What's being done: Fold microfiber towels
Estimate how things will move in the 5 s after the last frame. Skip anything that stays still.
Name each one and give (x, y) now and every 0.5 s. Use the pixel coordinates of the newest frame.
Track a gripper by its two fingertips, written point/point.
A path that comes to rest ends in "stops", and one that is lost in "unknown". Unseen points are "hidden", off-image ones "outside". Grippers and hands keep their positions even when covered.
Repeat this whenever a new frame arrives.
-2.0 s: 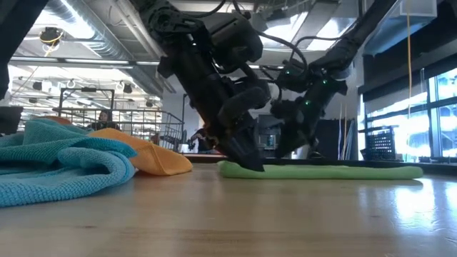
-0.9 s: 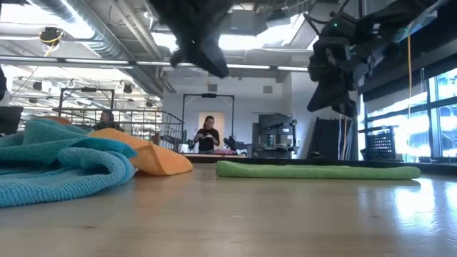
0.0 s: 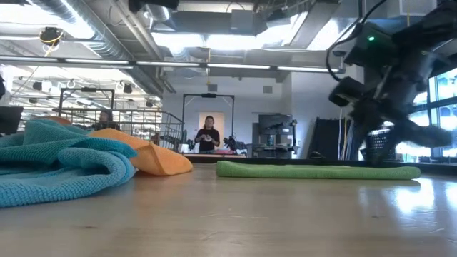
green microfiber towel: (318, 171) (318, 171) (318, 171) (318, 171) (318, 171) (308, 171) (294, 168) (282, 166) (239, 163) (225, 161) (218, 165)
robot's left gripper: (176, 6)/(177, 3) outside outside outside outside outside outside outside outside outside outside
robot's right gripper: (357, 155)/(374, 164) (410, 156)/(435, 164) (408, 164)/(433, 171) (402, 177)/(427, 185) (398, 176)/(421, 183) (397, 175)/(399, 175) (362, 144)/(363, 144) (302, 122)/(303, 122) (220, 135)/(220, 136) (182, 116)/(183, 116) (183, 154)/(188, 157)

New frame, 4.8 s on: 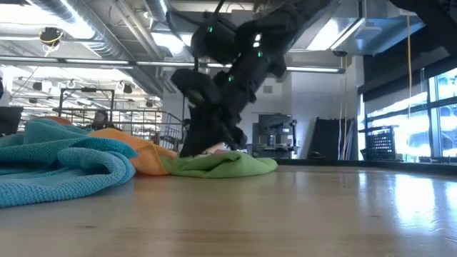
green microfiber towel: (219, 165) (217, 165) (217, 165) (226, 167) (241, 167) (241, 167) (241, 167) (241, 167) (240, 167) (236, 167) (228, 161)
robot's right gripper: (183, 158)/(185, 159) (163, 121)/(168, 126) (237, 154)/(240, 157) (259, 171)/(259, 172) (249, 127)/(251, 129) (291, 139)/(301, 147) (302, 144)/(334, 168) (295, 161)/(325, 183) (274, 166)/(300, 188) (272, 166)/(292, 185) (278, 175)/(279, 176)

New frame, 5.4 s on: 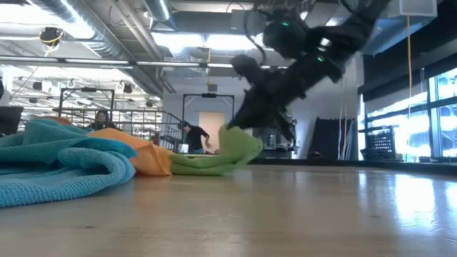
green microfiber towel: (218, 155) (214, 110) (213, 76) (208, 50) (205, 29) (206, 18) (209, 13) (212, 37) (194, 31) (160, 67) (148, 112)
robot's left gripper: outside outside outside outside outside outside outside outside outside (160, 39)/(160, 39) (141, 100)/(141, 100)
robot's right gripper: (226, 127)/(227, 128) (214, 68)/(214, 68) (215, 30)/(215, 30) (211, 5)/(210, 5) outside outside outside outside (196, 36)/(195, 41) (184, 34)/(186, 37) (193, 49)/(194, 52)

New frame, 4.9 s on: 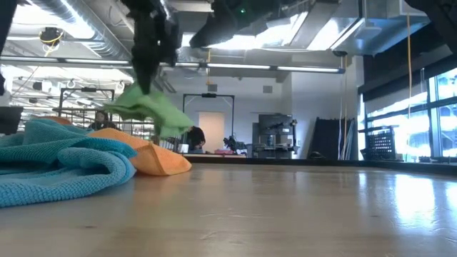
green microfiber towel: (149, 111) (144, 120) (140, 129) (140, 128) (143, 122) (146, 115) (144, 116) (141, 118) (137, 120) (136, 110) (136, 94)
robot's left gripper: (145, 95)/(145, 95) (137, 103)/(137, 103) (134, 118)/(134, 118) (131, 118)/(131, 118) (130, 117)/(130, 117) (151, 83)/(151, 83) (127, 121)/(127, 121) (125, 128)/(125, 128) (139, 99)/(139, 99) (141, 80)/(141, 80) (145, 57)/(145, 57)
robot's right gripper: (190, 45)/(191, 47) (198, 55)/(200, 58) (204, 60)/(207, 64) (205, 61)/(208, 66) (203, 59)/(206, 63) (203, 58)/(206, 62) (203, 58)/(206, 62) (202, 57)/(205, 62) (192, 41)/(196, 45) (171, 52)/(176, 57) (154, 74)/(159, 78)

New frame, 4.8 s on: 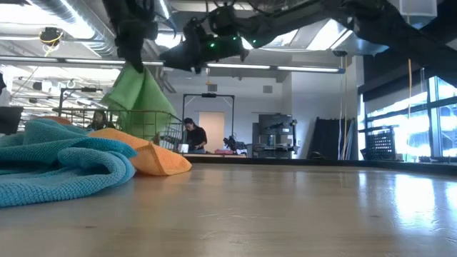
green microfiber towel: (139, 101) (133, 84) (136, 76) (139, 74) (139, 96) (141, 115) (133, 124) (130, 130) (133, 129) (140, 127) (134, 115)
robot's left gripper: (142, 70)/(142, 70) (133, 54)/(133, 54) (141, 42)/(141, 42) (141, 36)/(141, 36) (128, 77)/(128, 77) (121, 96)/(121, 96) (118, 111)/(118, 111) (120, 117)/(120, 117) (120, 117)/(121, 117) (127, 107)/(127, 107) (131, 84)/(131, 84)
robot's right gripper: (159, 56)/(163, 63) (158, 53)/(165, 58) (149, 65)/(154, 68) (155, 83)/(158, 86) (167, 85)/(167, 85) (159, 84)/(159, 84) (152, 112)/(152, 112) (153, 108)/(155, 109) (152, 94)/(157, 97) (158, 95)/(164, 97) (157, 92)/(161, 95)

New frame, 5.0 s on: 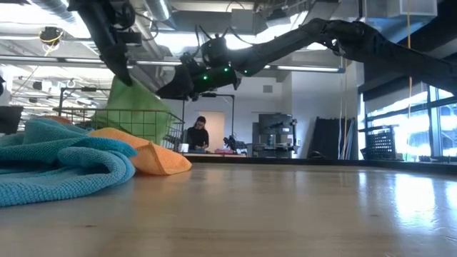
green microfiber towel: (134, 115) (140, 94) (138, 91) (144, 118) (146, 122) (147, 126) (147, 129) (142, 130) (133, 131) stops
robot's left gripper: (131, 84)/(131, 84) (140, 61)/(140, 61) (132, 61)/(132, 61) (125, 105)/(125, 105) (123, 109)/(123, 109) (123, 118)/(123, 118) (127, 112)/(127, 112) (123, 110)/(123, 110) (118, 114)/(118, 115) (121, 115)/(123, 116) (124, 110)/(124, 110)
robot's right gripper: (157, 92)/(161, 95) (157, 91)/(160, 94) (162, 90)/(162, 90) (164, 95)/(165, 95) (160, 102)/(160, 102) (163, 108)/(163, 108) (164, 108)/(165, 108) (163, 107)/(164, 106) (163, 107)/(165, 107) (163, 94)/(168, 94) (184, 41)/(190, 45)

